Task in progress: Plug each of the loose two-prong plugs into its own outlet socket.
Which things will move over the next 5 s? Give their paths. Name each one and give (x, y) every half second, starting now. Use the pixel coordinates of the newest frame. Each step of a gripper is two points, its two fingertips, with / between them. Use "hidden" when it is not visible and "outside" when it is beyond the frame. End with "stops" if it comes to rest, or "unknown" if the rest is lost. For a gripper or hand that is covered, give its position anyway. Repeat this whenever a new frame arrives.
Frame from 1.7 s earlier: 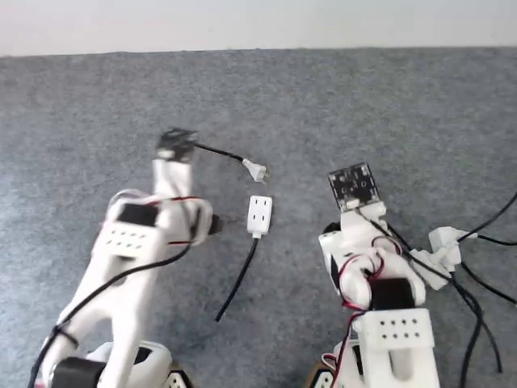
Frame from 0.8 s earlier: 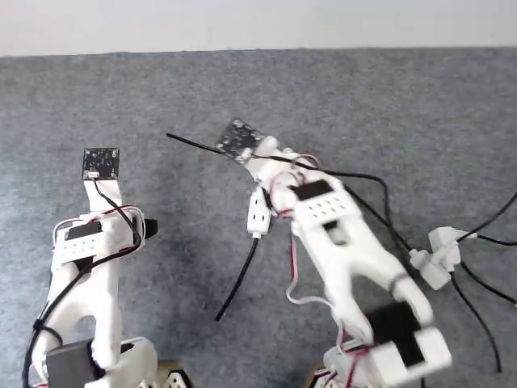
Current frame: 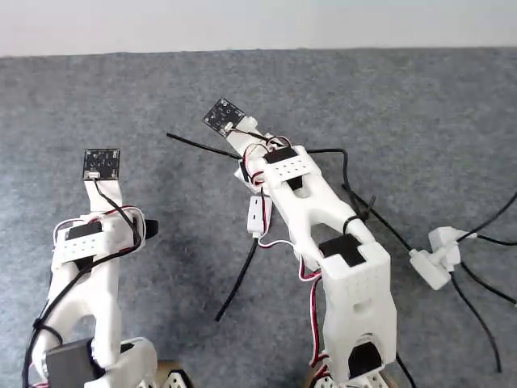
white two-prong plug with black cord: (228, 155) (256, 171) (283, 186) (311, 201) (314, 209) (316, 214) (317, 215) (318, 217) (330, 218) (324, 221) (324, 221)
right gripper: (250, 178)/(265, 164) (277, 196)/(292, 185) (304, 214)/(319, 206) (331, 233)/(346, 226) (332, 240)/(347, 232) (334, 244)/(348, 235) (336, 245)/(350, 236) (338, 246)/(352, 236) (343, 251)/(359, 241) (346, 240)/(363, 230) (343, 235)/(361, 223)

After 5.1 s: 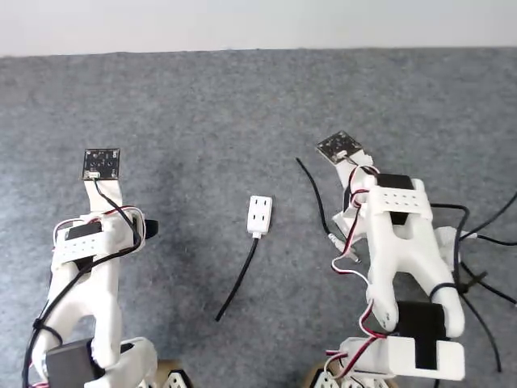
white two-prong plug with black cord: (324, 221) (323, 220) (323, 219) (322, 218) hidden hidden (324, 219) (328, 221) (331, 208) (332, 204) (332, 204)
right gripper: (343, 234)/(361, 222) (338, 238)/(356, 226) (333, 242)/(351, 230) (330, 245)/(347, 232) (329, 246)/(345, 232) (327, 247)/(343, 233) (339, 247)/(354, 235) (352, 241)/(365, 229) (359, 229)/(371, 216) (357, 226)/(371, 212) (361, 227)/(372, 210)

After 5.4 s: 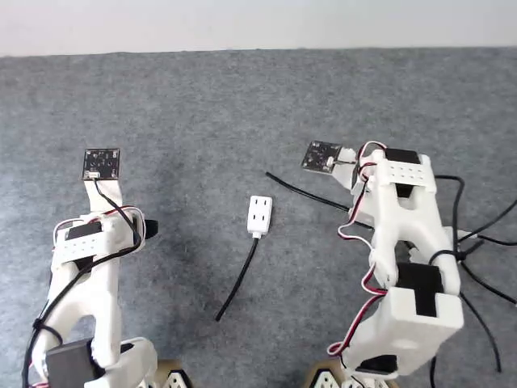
white two-prong plug with black cord: (332, 204) (332, 204) (335, 195) (332, 182) (319, 170) (283, 178) (239, 205) (218, 226) hidden hidden (244, 205)
left gripper: (115, 234)/(157, 227) (115, 234)/(157, 227) (115, 234)/(157, 227) (115, 234)/(157, 227) (115, 234)/(157, 227) (123, 232)/(160, 229) (138, 223)/(165, 228) (151, 212)/(173, 221) (173, 205)/(193, 216) (163, 205)/(185, 214) (151, 205)/(175, 211)
right gripper: (365, 227)/(372, 208) (359, 224)/(367, 206) (357, 219)/(364, 203) (349, 211)/(359, 199) (328, 204)/(341, 197) (289, 213)/(302, 207) (247, 236)/(259, 227) (228, 254)/(239, 243) (226, 254)/(236, 243) (234, 239)/(246, 228) (243, 223)/(255, 212)

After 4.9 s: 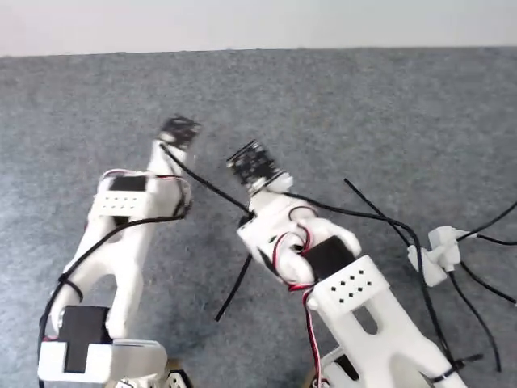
white two-prong plug with black cord: (242, 208) (251, 196) (277, 195) (314, 200) (337, 207) (329, 215) (331, 217) (333, 219) (333, 218) stops
left gripper: (156, 205)/(179, 213) (130, 205)/(156, 202) (133, 209)/(160, 206) (137, 214)/(164, 211) (137, 214)/(164, 212) (137, 217)/(164, 217) stops
right gripper: (242, 226)/(254, 216) (247, 209)/(261, 199) (276, 213)/(290, 206) (317, 224)/(332, 219) (343, 235)/(357, 231) (341, 241)/(355, 234) (344, 246)/(359, 238) (348, 250)/(362, 241) (353, 249)/(369, 240) (349, 240)/(367, 228) (343, 243)/(362, 230)

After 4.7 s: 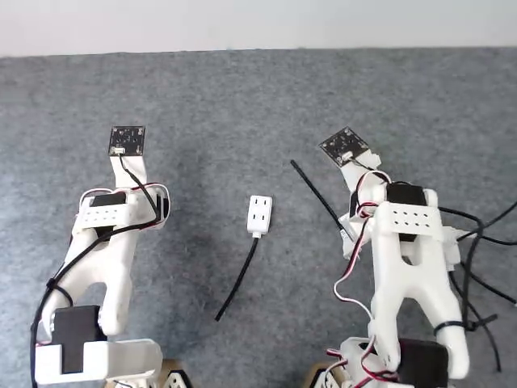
right gripper: (345, 235)/(364, 222) (343, 249)/(360, 235) (342, 241)/(360, 227) (338, 230)/(356, 218) (330, 234)/(348, 222) (328, 233)/(343, 221) (328, 233)/(340, 224) (327, 234)/(338, 226) (326, 236)/(336, 229) (332, 237)/(342, 229) (348, 235)/(357, 227)

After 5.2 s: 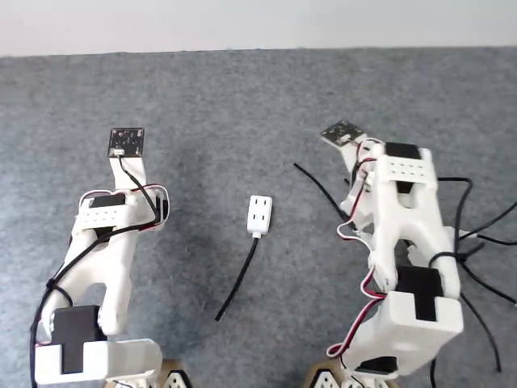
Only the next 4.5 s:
right gripper: (354, 234)/(364, 226) (369, 243)/(379, 234) (364, 246)/(375, 236) (357, 239)/(370, 228) (351, 232)/(366, 219) (353, 240)/(368, 226) (354, 244)/(369, 230) (353, 245)/(366, 231) (351, 246)/(363, 232) (350, 247)/(362, 234)

